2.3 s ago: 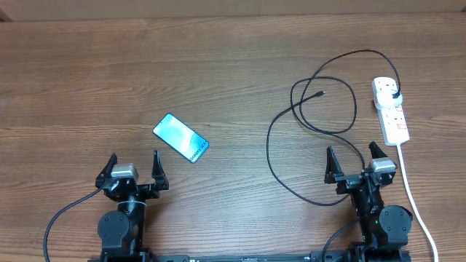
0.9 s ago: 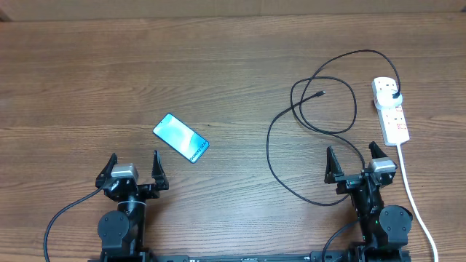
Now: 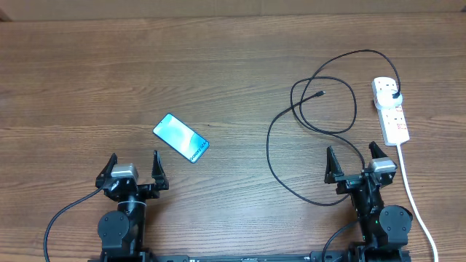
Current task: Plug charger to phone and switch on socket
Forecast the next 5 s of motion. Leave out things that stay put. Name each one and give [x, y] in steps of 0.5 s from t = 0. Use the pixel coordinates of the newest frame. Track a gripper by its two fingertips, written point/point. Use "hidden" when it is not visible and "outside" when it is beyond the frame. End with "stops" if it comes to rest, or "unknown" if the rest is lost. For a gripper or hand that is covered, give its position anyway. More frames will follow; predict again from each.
robot's left gripper: [116, 156]/[155, 153] [116, 156]/[155, 153] [137, 149]/[174, 155] [124, 141]/[166, 148] [120, 107]/[162, 107] [150, 109]/[184, 104] [151, 133]/[182, 108] [166, 145]/[193, 122] [174, 149]/[199, 129] stops

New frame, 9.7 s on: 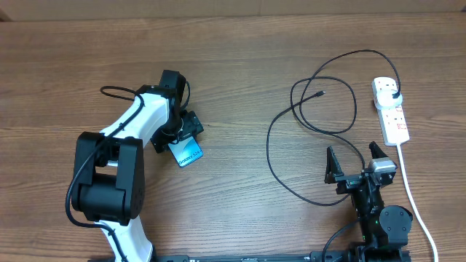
smartphone with blue screen: [179, 141] [178, 142] [178, 145] [183, 148] [194, 148] [214, 151] [223, 152] [224, 151] [225, 150] [226, 148] [228, 144]
robot's left gripper: [167, 148]/[194, 134] [165, 146]/[191, 134] [167, 146]/[190, 135] [170, 154]/[193, 143] [185, 152]/[207, 141] [207, 157]/[226, 142] [216, 158]/[233, 140] [217, 158]/[233, 140] [218, 157]/[233, 139] [219, 155]/[234, 137] [222, 151]/[236, 133]
robot's right gripper: [332, 148]/[371, 143] [332, 148]/[371, 143] [332, 148]/[371, 143] [332, 148]/[371, 143] [332, 148]/[371, 143] [332, 148]/[371, 143] [332, 148]/[371, 143] [332, 148]/[371, 143] [320, 153]/[336, 151] [319, 154]/[337, 154] [294, 125]/[317, 131]

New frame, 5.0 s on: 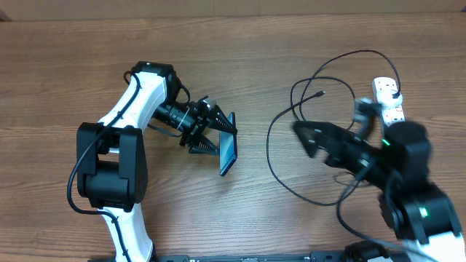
smartphone with blue screen: [228, 144] [230, 141] [231, 137] [232, 135] [232, 134] [232, 137] [243, 137] [309, 134] [369, 138] [347, 137] [319, 132]
robot's left gripper: [222, 151]/[236, 133] [223, 149]/[237, 130] [226, 144]/[238, 125] [227, 143]/[239, 123] [228, 141]/[239, 121] [229, 140]/[239, 120] [227, 143]/[240, 117] [214, 120]/[223, 92] [195, 95]/[205, 74] [139, 198]/[182, 223] [95, 196]/[120, 172]
robot's right gripper: [294, 125]/[317, 131] [223, 147]/[250, 144] [221, 154]/[257, 155] [221, 139]/[252, 145] [222, 138]/[242, 141] [231, 140]/[235, 141] [236, 141]/[236, 141] [317, 133]/[317, 133] [370, 150]/[370, 150] [354, 141]/[354, 141] [310, 131]/[310, 131]

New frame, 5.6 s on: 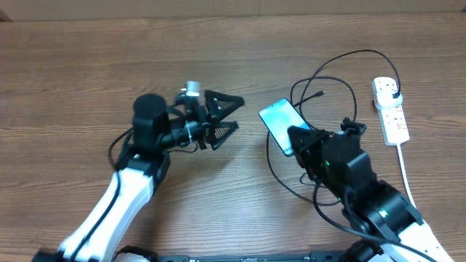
smartphone with blue screen: [286, 127] [259, 115] [251, 117] [252, 120] [251, 122] [250, 121] [245, 119] [245, 126] [244, 136] [241, 141] [238, 146]
robot's left gripper: [235, 123]/[241, 100] [253, 137]/[256, 110] [252, 130]/[252, 103] [248, 120]/[247, 100] [249, 119]/[249, 103] [249, 116]/[249, 108] [248, 113]/[248, 109] [249, 119]/[249, 118] [239, 145]/[239, 145] [234, 143]/[234, 143] [234, 143]/[234, 143]
robot's right gripper: [294, 132]/[294, 132] [262, 115]/[262, 115] [258, 119]/[258, 119] [258, 125]/[258, 125] [256, 125]/[256, 125] [255, 124]/[255, 124] [249, 122]/[249, 122] [249, 131]/[252, 138] [287, 132]/[300, 142] [311, 119]/[321, 126] [312, 98]/[318, 103]

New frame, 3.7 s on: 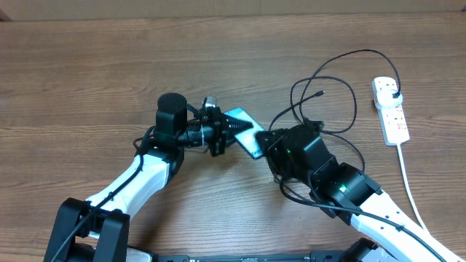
smartphone with blue screen: [246, 133] [243, 138] [240, 143] [237, 148] [237, 148] [237, 148] [237, 148] [238, 148] [240, 148] [230, 138] [225, 131]
black charger cable: [325, 119] [325, 119] [325, 119] [325, 119] [325, 119] [325, 123] [327, 127] [327, 127] [328, 126] [332, 127] [329, 138]
robot's left gripper: [250, 127]/[250, 126] [236, 145]/[236, 145] [234, 143]/[234, 143] [234, 143]/[234, 142] [233, 143]/[234, 142] [233, 143]/[234, 142] [233, 143]/[234, 142] [233, 144]/[233, 143] [238, 147]/[238, 146] [235, 128]/[235, 128] [229, 118]/[229, 118]
robot's right gripper: [262, 137]/[267, 146] [301, 129]/[311, 136] [313, 106]/[321, 111] [311, 96]/[316, 101] [310, 96]/[315, 101] [311, 108]/[311, 108] [313, 119]/[324, 123] [307, 122]/[308, 122] [309, 114]/[309, 114] [313, 108]/[313, 108] [273, 171]/[273, 171]

